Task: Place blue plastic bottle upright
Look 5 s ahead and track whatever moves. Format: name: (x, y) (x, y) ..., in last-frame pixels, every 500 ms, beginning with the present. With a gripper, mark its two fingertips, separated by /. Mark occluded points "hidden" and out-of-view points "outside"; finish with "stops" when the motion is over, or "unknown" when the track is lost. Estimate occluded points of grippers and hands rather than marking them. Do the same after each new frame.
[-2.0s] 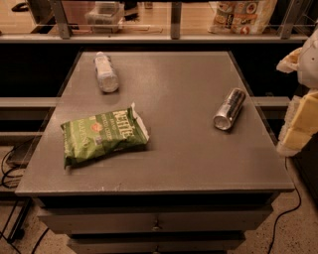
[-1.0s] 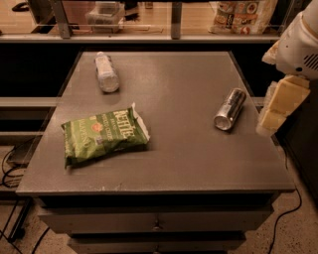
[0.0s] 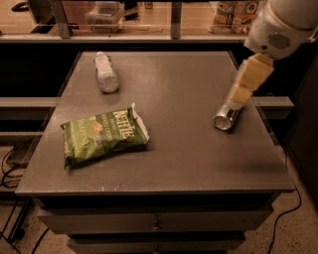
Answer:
robot gripper with yellow fingers: (233, 106)/(245, 45) (201, 87)/(222, 34) (183, 75)/(207, 27) (165, 75)/(190, 30) (146, 71)/(174, 33) (126, 65)/(160, 37) (118, 63)/(153, 39) (106, 61)/(143, 41) (94, 60)/(134, 42) (87, 61)/(128, 45) (81, 63)/(125, 48)

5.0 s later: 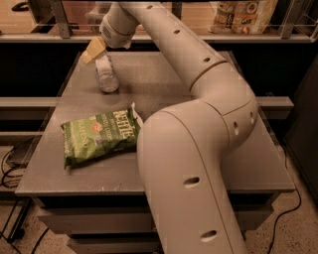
clear plastic water bottle with blue label: (106, 73) (106, 73) (106, 73) (106, 73) (107, 73) (110, 68) (115, 56) (117, 40) (125, 29) (136, 26) (147, 33)
robot gripper with yellow fingers: (81, 63)/(125, 48) (80, 67)/(124, 53) (79, 71)/(122, 57) (81, 72)/(117, 62) (88, 72)/(112, 64) (93, 67)/(112, 59) (99, 55)/(116, 47) (103, 41)/(120, 30) (113, 32)/(127, 18) (124, 31)/(135, 13) (135, 39)/(142, 15)

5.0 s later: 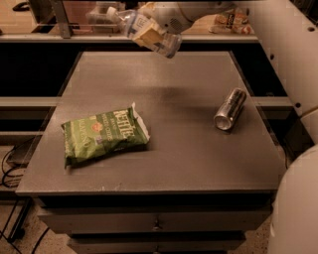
clear plastic water bottle with blue label: (147, 33) (147, 34) (148, 36) (150, 37) (152, 38) (142, 39) (132, 39) (127, 40) (114, 42) (111, 41) (108, 40)
robot gripper with yellow fingers: (135, 39)/(142, 15) (135, 41)/(142, 15) (136, 44)/(142, 14) (139, 45)/(148, 15) (142, 45)/(153, 16) (130, 44)/(144, 18) (119, 44)/(135, 19) (114, 45)/(130, 20) (101, 46)/(118, 22) (99, 46)/(115, 22) (96, 46)/(112, 21)

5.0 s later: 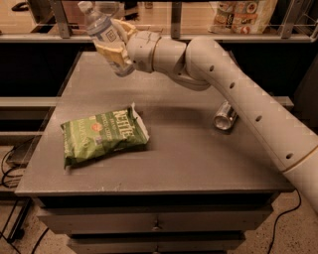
clear plastic water bottle with blue label: (108, 40) (112, 37) (118, 39) (123, 41) (131, 46) (138, 53) (145, 61) (150, 69) (153, 77) (154, 82) (155, 87)
robot gripper with yellow fingers: (96, 46)/(112, 21) (100, 43)/(113, 17) (108, 47)/(120, 17) (113, 48)/(125, 20) (120, 54)/(133, 24) (126, 59)/(141, 32) (131, 65)/(150, 40) (136, 74)/(157, 50) (138, 81)/(161, 57) (140, 86)/(163, 63) (141, 90)/(164, 69)

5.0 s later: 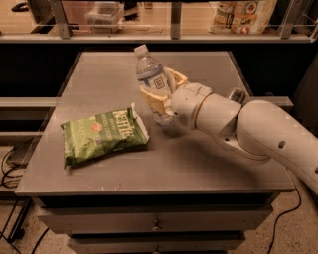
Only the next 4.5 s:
clear plastic water bottle with blue label: (155, 87) (156, 86) (156, 88) (157, 90) (158, 91) (160, 93) (161, 94) (159, 100) (157, 114) (166, 134)
robot gripper with yellow fingers: (141, 90)/(164, 69) (142, 88)/(166, 68) (142, 90)/(166, 70) (143, 91)/(166, 72) (144, 93)/(168, 73) (146, 95)/(171, 76) (147, 95)/(172, 77) (146, 109)/(177, 82) (146, 132)/(196, 89) (148, 131)/(209, 88)

